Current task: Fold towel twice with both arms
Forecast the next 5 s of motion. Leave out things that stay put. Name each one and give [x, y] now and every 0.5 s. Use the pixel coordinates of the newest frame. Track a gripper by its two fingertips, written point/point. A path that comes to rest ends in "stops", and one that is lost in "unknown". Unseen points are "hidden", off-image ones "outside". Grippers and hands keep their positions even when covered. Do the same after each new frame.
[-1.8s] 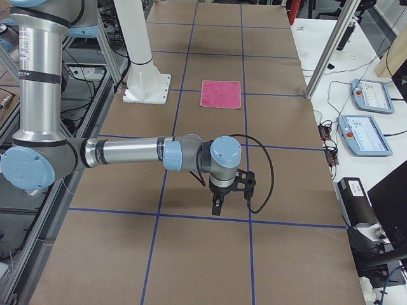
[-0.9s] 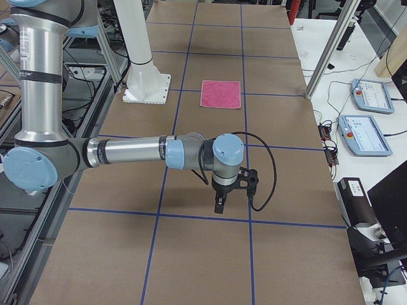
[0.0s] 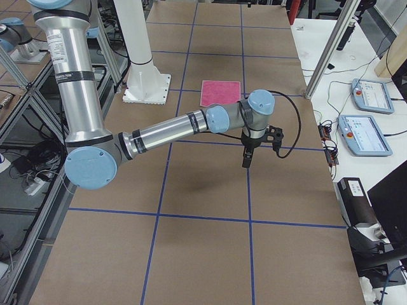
robot's left gripper: [250, 0]/[248, 5] [244, 26]/[242, 29] [233, 47]/[235, 51] [215, 67]/[218, 72] [210, 72]/[211, 77] [208, 75]/[209, 80] [208, 76]/[209, 81] stops
robot's right gripper: [248, 148]/[245, 166] [249, 129]/[248, 146] [245, 115]/[243, 132] [238, 107]/[234, 122] [231, 101]/[227, 116] stops

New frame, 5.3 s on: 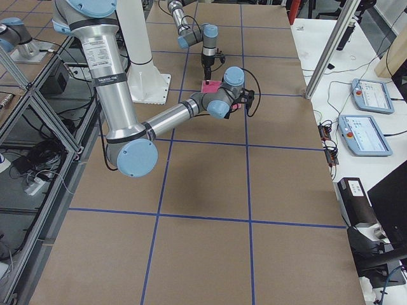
robot's right gripper: [231, 100]/[227, 115] [231, 100]/[227, 115] [231, 100]/[227, 115] [228, 98]/[224, 113] [220, 92]/[215, 105] [214, 91]/[209, 104] [210, 93]/[205, 104] [206, 94]/[201, 106] [204, 97]/[199, 107] [203, 100]/[199, 108] [202, 101]/[200, 107]

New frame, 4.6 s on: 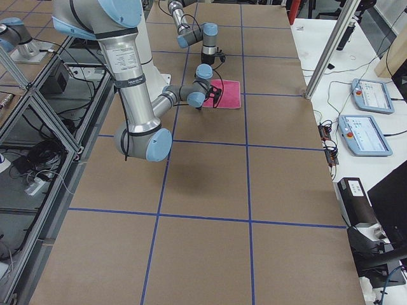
pink and grey towel: [221, 94] [221, 94] [221, 94] [221, 92] [223, 91] [225, 91] [228, 91] [230, 91] stops
robot's left gripper: [206, 82]/[206, 82] [206, 82]/[206, 82] [206, 82]/[207, 82] [206, 80]/[206, 80] [206, 78]/[206, 78] [214, 73]/[214, 73] [220, 74]/[220, 74] [224, 75]/[224, 75] [227, 75]/[227, 75] [229, 78]/[229, 78] [230, 79]/[230, 79]
robot's right gripper: [203, 100]/[199, 108] [202, 101]/[200, 106] [201, 104]/[201, 104] [203, 100]/[203, 100] [206, 95]/[206, 95] [217, 95]/[216, 95] [225, 91]/[225, 91] [229, 92]/[229, 92] [231, 97]/[231, 97] stops

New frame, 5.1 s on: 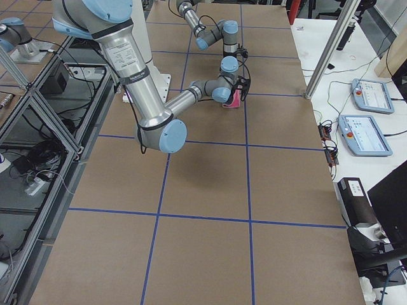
robot's left gripper: [230, 79]/[230, 79] [229, 75]/[232, 80] [231, 72]/[235, 77] [235, 69]/[240, 74] stops
robot's right gripper: [231, 95]/[231, 95] [233, 91]/[230, 99] [235, 88]/[230, 100] [232, 92]/[226, 104] [229, 94]/[221, 105] [226, 96]/[219, 106] [228, 97]/[221, 107] [228, 98]/[221, 108] [227, 100]/[222, 106] [226, 102]/[226, 102] [236, 101]/[236, 101]

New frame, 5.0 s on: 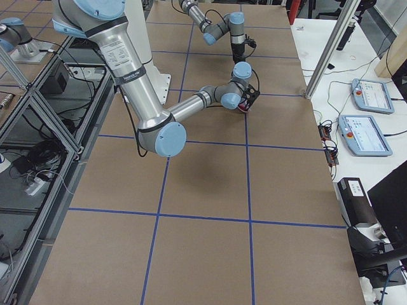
pink and grey towel: [237, 97] [230, 94] [222, 92] [218, 90] [215, 90] stops
robot's left gripper: [237, 67]/[242, 72] [237, 67]/[242, 71] [238, 66]/[243, 70] [240, 65]/[245, 69] [239, 65]/[244, 69] [238, 65]/[243, 69] [227, 65]/[231, 68] [209, 74]/[213, 79] [203, 77]/[207, 81] [200, 76]/[204, 81] [198, 78]/[201, 82]
robot's right gripper: [237, 101]/[237, 101] [228, 94]/[228, 94] [209, 80]/[208, 80] [207, 73]/[207, 74] [212, 69]/[208, 74] [222, 61]/[213, 73] [235, 64]/[226, 76] [245, 69]/[236, 81] [247, 71]/[238, 83] stops

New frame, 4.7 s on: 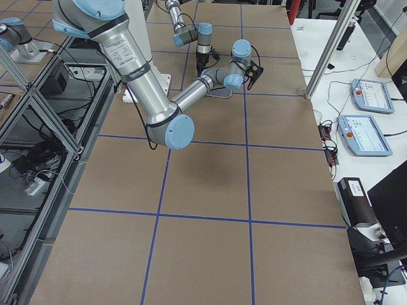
pink and grey towel: [213, 89] [213, 89] [213, 89] [213, 87] [214, 85] [219, 85] [221, 86] hidden hidden hidden hidden
robot's left gripper: [199, 77]/[202, 81] [197, 79]/[200, 83] [197, 80]/[198, 82] [195, 76]/[195, 76] [206, 73]/[206, 74] [222, 76]/[222, 76] [228, 81]/[228, 81] [230, 81]/[230, 81] [230, 78]/[234, 81] [233, 73]/[241, 77] [238, 70]/[246, 73]

